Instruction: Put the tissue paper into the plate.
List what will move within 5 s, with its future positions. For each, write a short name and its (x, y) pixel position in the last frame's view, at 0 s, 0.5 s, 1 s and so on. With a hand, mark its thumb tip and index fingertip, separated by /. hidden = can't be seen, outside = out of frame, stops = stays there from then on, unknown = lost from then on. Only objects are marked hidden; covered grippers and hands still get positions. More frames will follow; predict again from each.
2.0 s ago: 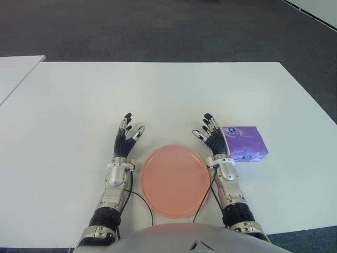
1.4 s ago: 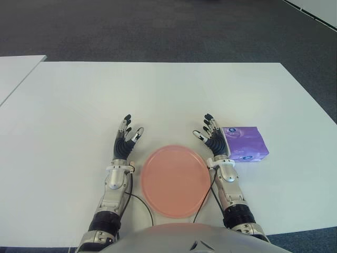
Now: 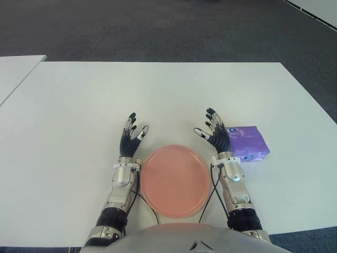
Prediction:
left robot hand: (147, 126)/(134, 113) (149, 123)/(136, 111) (150, 121)/(137, 109) (150, 120)/(137, 107) (151, 119)/(137, 106) (151, 120)/(137, 107) (150, 121)/(136, 109) (149, 123)/(136, 111) (148, 124)/(135, 112) stops
right robot hand: (194, 129)/(209, 109) (197, 121)/(212, 94) (199, 113)/(216, 83) (211, 91)/(229, 54) (228, 69)/(248, 25) (236, 67)/(255, 20) (236, 67)/(255, 19) (235, 67)/(255, 18) (235, 67)/(254, 17) stops

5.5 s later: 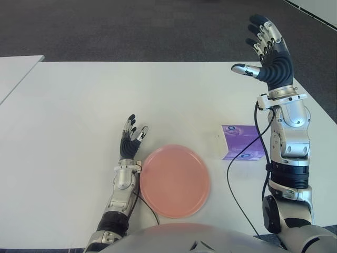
left robot hand: (147, 127)/(134, 115) (146, 128)/(134, 116) (145, 124)/(133, 113) (143, 119)/(130, 108) (143, 119)/(130, 107) (142, 118)/(129, 106) (143, 119)/(130, 107) (144, 120)/(130, 108) stops
right robot hand: (232, 68)/(251, 17) (232, 69)/(251, 18) (227, 70)/(247, 20) (226, 70)/(246, 20) (226, 71)/(244, 22) (254, 48)/(250, 44) (251, 57)/(249, 59) (252, 58)/(248, 59) (265, 58)/(257, 52) (281, 62)/(269, 46) (276, 74)/(262, 55)

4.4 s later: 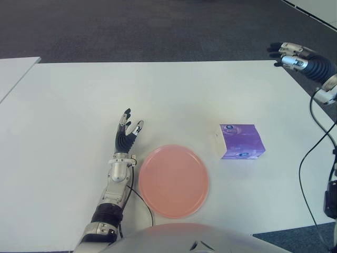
right robot hand: (282, 60)/(271, 45) (277, 72)/(263, 53) (272, 84)/(256, 61) (263, 114)/(251, 81) (261, 128)/(248, 92) (246, 138)/(235, 107) (224, 139)/(218, 118) (222, 136)/(217, 116) (221, 135)/(216, 116) (231, 130)/(225, 109) (238, 132)/(231, 106)

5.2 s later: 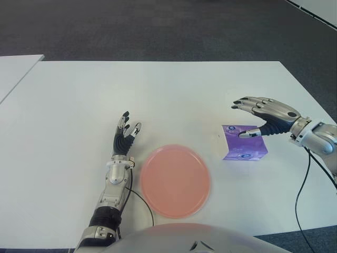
purple tissue pack: (243, 143) (243, 143) (243, 143) (243, 143) (242, 143) (241, 142) (240, 141) (237, 136) (234, 132) (231, 130) (229, 128)
left robot hand: (140, 124)/(128, 112) (139, 124)/(128, 112) (139, 124)/(127, 112) (139, 124)/(127, 112) (138, 124)/(126, 112) (138, 124)/(126, 112) (138, 124)/(126, 113) (137, 124)/(125, 113) (137, 124)/(125, 113) (135, 125)/(123, 114) (133, 126)/(121, 115)
right robot hand: (239, 135)/(232, 107) (245, 138)/(239, 108) (244, 146)/(237, 117) (242, 154)/(233, 126) (240, 158)/(231, 131) (237, 160)/(228, 133) (235, 158)/(227, 131) (230, 153)/(225, 126) (226, 149)/(224, 121) (220, 146)/(221, 118) (215, 145)/(219, 116)

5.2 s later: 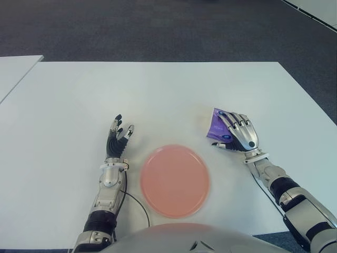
purple tissue pack: (227, 128) (227, 128) (228, 127) (228, 127) (227, 127) (226, 128) (224, 128) (219, 119) (214, 109) (205, 113) (190, 132)
right robot hand: (212, 144)/(218, 115) (212, 143)/(219, 114) (211, 142)/(220, 113) (212, 139)/(221, 114) (211, 136)/(222, 115) (210, 136)/(220, 115) (207, 136)/(218, 116) (203, 126)/(217, 105) (198, 113)/(216, 92) (190, 119)/(207, 93) (177, 144)/(187, 112)

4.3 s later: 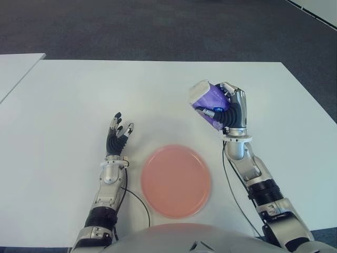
purple tissue pack: (212, 105) (196, 124) (181, 143) (183, 163) (185, 170) (184, 170) (184, 170) (185, 172) stops
right robot hand: (195, 109)/(215, 86) (182, 134)/(195, 105) (170, 159)/(175, 123) (174, 179)/(172, 145) (175, 186)/(171, 154) (174, 185)/(170, 154) (174, 185)/(168, 153) (175, 187)/(163, 147) (175, 188)/(163, 141) (176, 186)/(164, 140) (176, 184)/(165, 138)

